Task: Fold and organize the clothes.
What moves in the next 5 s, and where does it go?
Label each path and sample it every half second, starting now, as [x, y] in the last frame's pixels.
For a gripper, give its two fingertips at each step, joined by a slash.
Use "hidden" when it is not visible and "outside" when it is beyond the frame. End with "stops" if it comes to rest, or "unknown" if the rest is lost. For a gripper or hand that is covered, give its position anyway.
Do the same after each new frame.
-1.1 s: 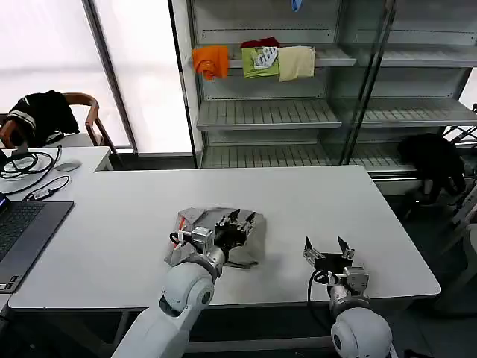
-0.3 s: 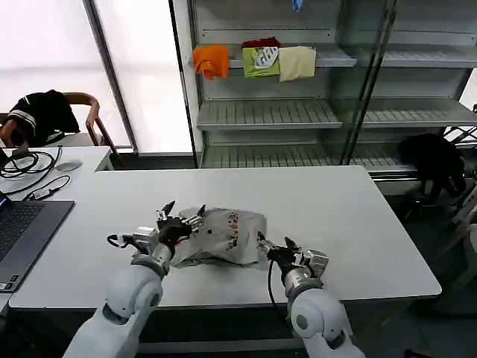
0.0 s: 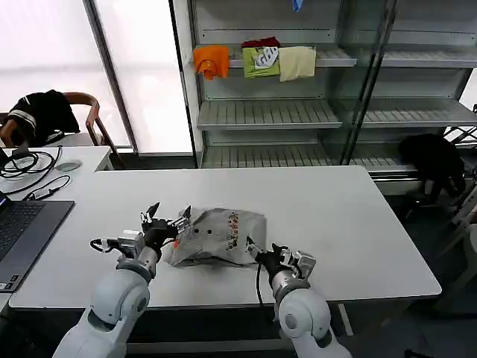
folded gray polo shirt: [219, 237] [219, 237] [222, 238] [235, 240] [246, 241] [249, 242] stops
robot's left gripper: [163, 201]/[190, 204] [157, 207]/[183, 210] [156, 209]/[183, 211] [156, 212]/[183, 214] [158, 214]/[184, 216] [156, 214]/[183, 216] [157, 215]/[184, 216] [155, 219]/[183, 220] [153, 218]/[181, 218] [152, 221]/[180, 221] [150, 225]/[179, 225]
robot's right gripper: [251, 233]/[274, 238] [256, 243]/[262, 245] [263, 247]/[263, 247] [280, 241]/[280, 241] [292, 244]/[292, 244] [283, 250]/[307, 252] [283, 228]/[308, 228] [262, 238]/[287, 238] [255, 209]/[280, 207] [235, 200]/[259, 196] [229, 211]/[252, 207]

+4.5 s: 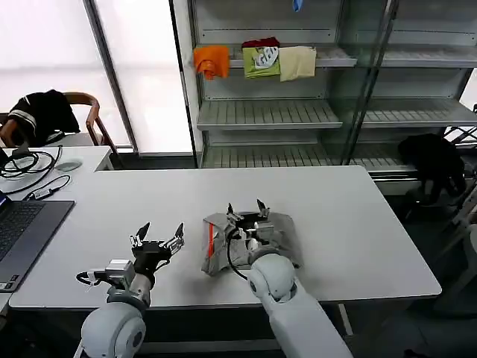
robot's right gripper: [235, 200]/[259, 196] [229, 211]/[252, 207] [226, 214]/[248, 210] [259, 190]/[284, 187] [328, 188]/[356, 188] [346, 195]/[377, 194] [348, 200]/[379, 200] [346, 202]/[377, 201] [344, 203]/[374, 201] [342, 202]/[372, 201] [340, 203]/[371, 201]

